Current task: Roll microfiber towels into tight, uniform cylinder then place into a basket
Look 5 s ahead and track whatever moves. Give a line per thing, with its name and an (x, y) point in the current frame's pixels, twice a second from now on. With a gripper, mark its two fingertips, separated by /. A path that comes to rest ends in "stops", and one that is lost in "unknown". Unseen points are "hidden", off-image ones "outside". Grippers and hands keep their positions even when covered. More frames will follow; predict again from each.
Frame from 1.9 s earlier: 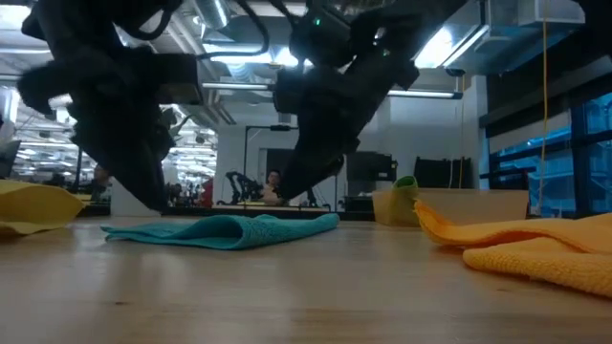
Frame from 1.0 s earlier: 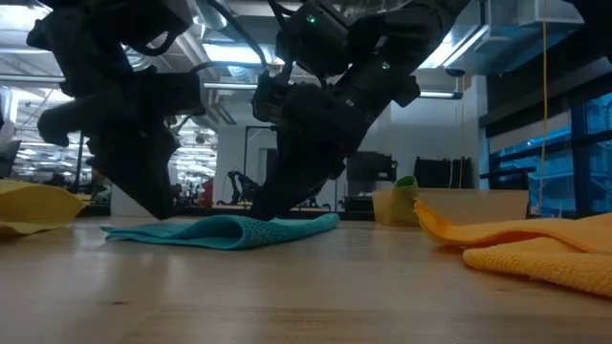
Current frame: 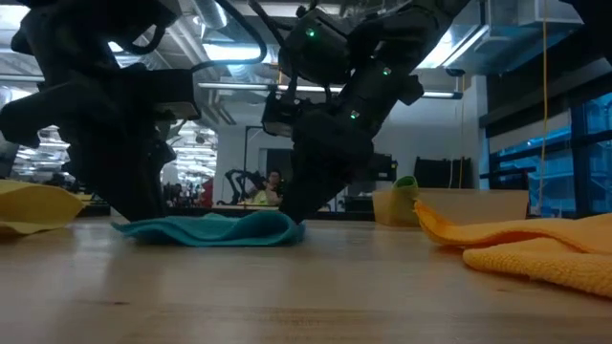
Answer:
teal microfiber towel: (214, 230) (217, 231) (219, 231) (219, 231) (219, 231) (220, 231) (221, 230) (222, 230) (216, 227) (227, 217) (240, 207)
robot's left gripper: (159, 233)/(152, 234) (132, 227)/(123, 227) (126, 214)/(112, 214) (147, 211)/(135, 210) (151, 218)/(131, 220) (153, 222)/(134, 225) (159, 243)/(141, 250) (151, 247)/(145, 249) (143, 232)/(143, 232) (157, 207)/(157, 207) (169, 212)/(169, 212)
robot's right gripper: (278, 232)/(280, 233) (297, 183)/(292, 186) (299, 175)/(291, 179) (296, 176)/(290, 178) (314, 200)/(302, 198) (314, 228)/(299, 220) (306, 245)/(292, 235) (298, 243)/(292, 240) (288, 232)/(288, 232) (303, 218)/(303, 218) (304, 190)/(304, 190)

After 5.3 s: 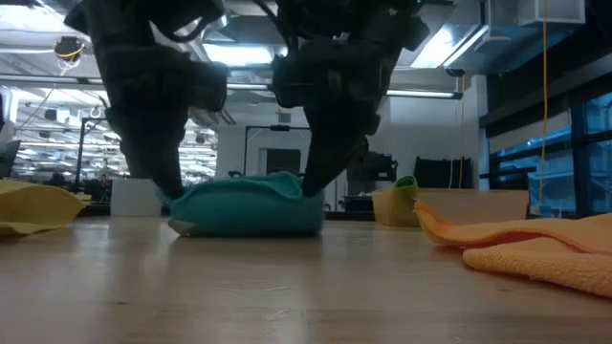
teal microfiber towel: (245, 207) (249, 208) (256, 211) (257, 217) (253, 222) (252, 223) (252, 223) (254, 223) (254, 223) (254, 223) (246, 221)
robot's left gripper: (175, 198)/(175, 198) (182, 194)/(182, 194) (198, 202)/(198, 202) (202, 209)/(202, 209) (208, 207)/(208, 207) (214, 194)/(214, 195) (192, 176)/(185, 177) (201, 210)/(193, 214) (203, 224)/(196, 229) (203, 237)/(198, 242) (192, 230)/(192, 230)
robot's right gripper: (313, 193)/(313, 194) (311, 194)/(311, 195) (317, 199)/(317, 200) (317, 223)/(317, 223) (315, 225)/(319, 226) (309, 213)/(321, 216) (302, 199)/(305, 200) (305, 233)/(306, 227) (305, 233)/(306, 228) (305, 233)/(306, 229) (308, 228)/(308, 228)

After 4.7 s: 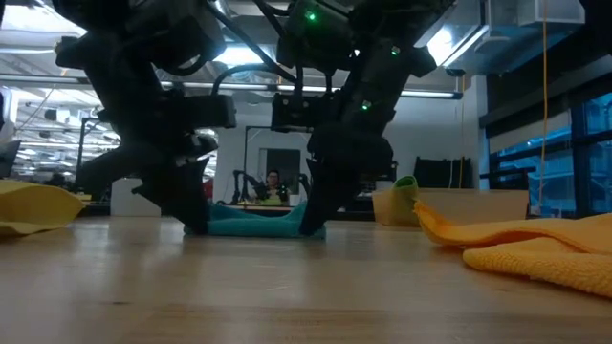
teal microfiber towel: (254, 223) (240, 220) (253, 207) (261, 205) (265, 206) (265, 210) (264, 212) stops
robot's left gripper: (200, 240)/(200, 241) (173, 224)/(173, 224) (195, 192)/(195, 192) (213, 189)/(213, 189) (226, 186)/(226, 186) (230, 195)/(230, 195) (221, 200)/(221, 200) (209, 197)/(209, 197) (215, 204)/(215, 204) (207, 198)/(207, 198) (212, 202)/(212, 202)
robot's right gripper: (306, 232)/(306, 230) (303, 210)/(303, 210) (314, 189)/(314, 189) (313, 190)/(313, 190) (315, 189)/(315, 189) (313, 200)/(314, 200) (316, 212)/(316, 212) (313, 202)/(313, 202) (312, 204)/(312, 204) (312, 197)/(312, 197) (312, 194)/(312, 195)

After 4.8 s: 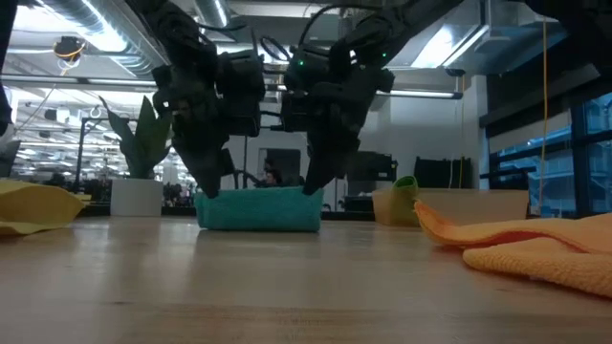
robot's left gripper: (209, 199)/(209, 199) (216, 211)/(216, 211) (216, 215)/(216, 215) (216, 216)/(218, 216) (214, 194)/(216, 192) (223, 191)/(220, 190) (227, 215)/(225, 216) (219, 227)/(218, 227) (215, 230)/(214, 230) (206, 233)/(202, 231) (202, 234)/(199, 232)
robot's right gripper: (311, 194)/(311, 194) (311, 213)/(311, 213) (306, 219)/(306, 219) (297, 215)/(300, 217) (295, 215)/(303, 219) (298, 216)/(306, 220) (305, 220)/(313, 224) (302, 217)/(310, 222) (297, 193)/(304, 199) (311, 172)/(306, 175) (308, 218)/(300, 213)

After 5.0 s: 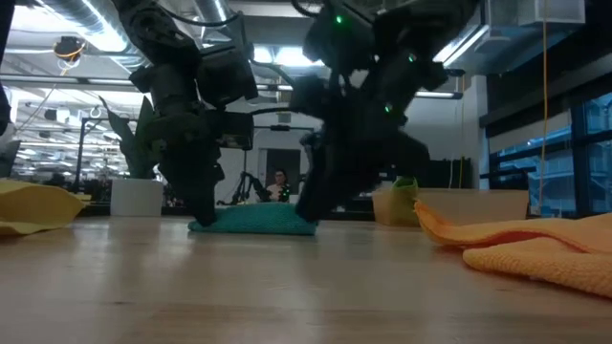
teal microfiber towel: (254, 220) (254, 220) (253, 220) (252, 220) (254, 220) (262, 220) (263, 220) (253, 220) (251, 217) (258, 214) (265, 211)
robot's left gripper: (202, 234)/(199, 232) (203, 234)/(200, 232) (203, 234)/(199, 232) (200, 234)/(196, 231) (206, 230)/(201, 231) (211, 226)/(208, 230) (203, 237)/(203, 237) (183, 217)/(183, 217) (193, 212)/(193, 212) (232, 191)/(232, 191) (225, 188)/(225, 188)
robot's right gripper: (308, 218)/(300, 213) (297, 216)/(293, 208) (299, 221)/(295, 216) (301, 233)/(298, 227) (299, 230)/(300, 230) (298, 231)/(298, 231) (298, 232)/(298, 232) (299, 220)/(300, 221) (294, 204)/(295, 204) (310, 206)/(310, 207) (311, 194)/(312, 195)

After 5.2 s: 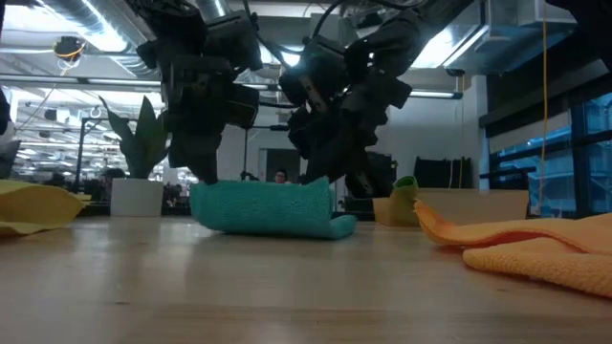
teal microfiber towel: (268, 209) (280, 216) (291, 219) (302, 222) (301, 222) (301, 221) (301, 221) (299, 220) (291, 218) (282, 215) (278, 220)
robot's left gripper: (211, 186)/(211, 186) (231, 193)/(231, 193) (248, 207)/(248, 207) (261, 202)/(262, 201) (263, 202)/(266, 198) (267, 190)/(269, 185) (262, 190)/(264, 187) (260, 197)/(261, 196) (237, 214)/(235, 214) (241, 206)/(240, 205) (243, 184)/(239, 184)
robot's right gripper: (310, 186)/(311, 187) (323, 215)/(324, 216) (335, 222)/(336, 223) (327, 217)/(335, 223) (322, 215)/(335, 222) (317, 165)/(329, 173) (303, 159)/(312, 169) (333, 209)/(341, 217) (347, 227)/(356, 231) (340, 218)/(346, 221) (336, 169)/(338, 173)

